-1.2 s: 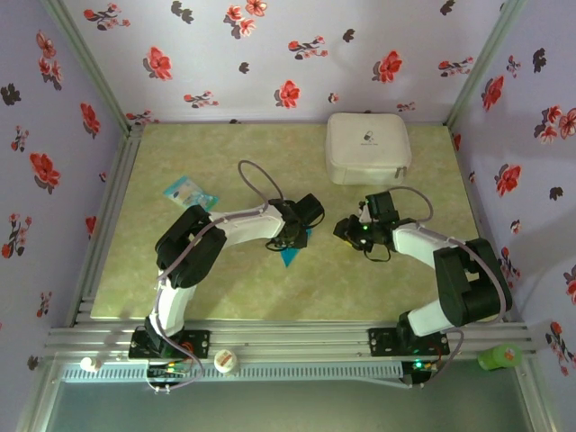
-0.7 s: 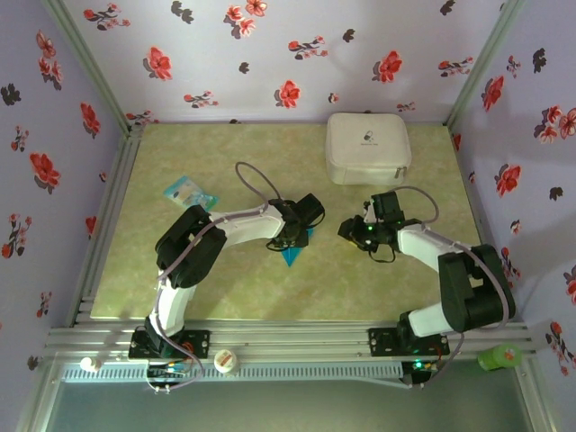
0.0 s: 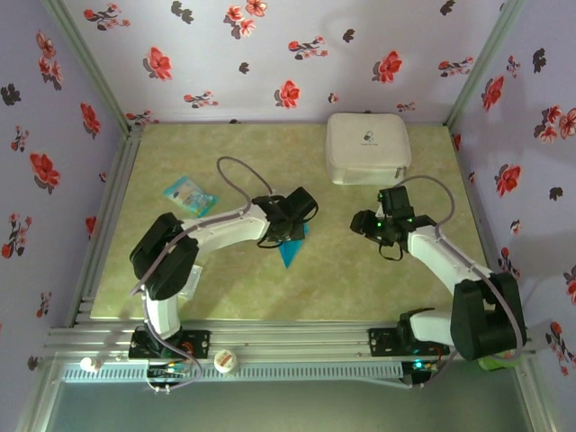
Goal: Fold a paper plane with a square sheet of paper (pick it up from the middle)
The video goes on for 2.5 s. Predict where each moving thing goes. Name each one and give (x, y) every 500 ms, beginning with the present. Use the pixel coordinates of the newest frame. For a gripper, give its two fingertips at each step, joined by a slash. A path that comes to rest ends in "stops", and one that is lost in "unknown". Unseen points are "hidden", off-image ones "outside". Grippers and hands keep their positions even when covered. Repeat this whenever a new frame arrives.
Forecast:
robot's left gripper: (280, 231)/(296, 230) (230, 208)/(253, 204) (157, 212)/(190, 205) (157, 206)/(190, 204) (152, 205)/(184, 201) (152, 204)/(184, 200)
robot's right gripper: (356, 225)/(370, 231) (389, 207)/(418, 215) (386, 200)/(413, 203) (390, 200)/(420, 206) stops

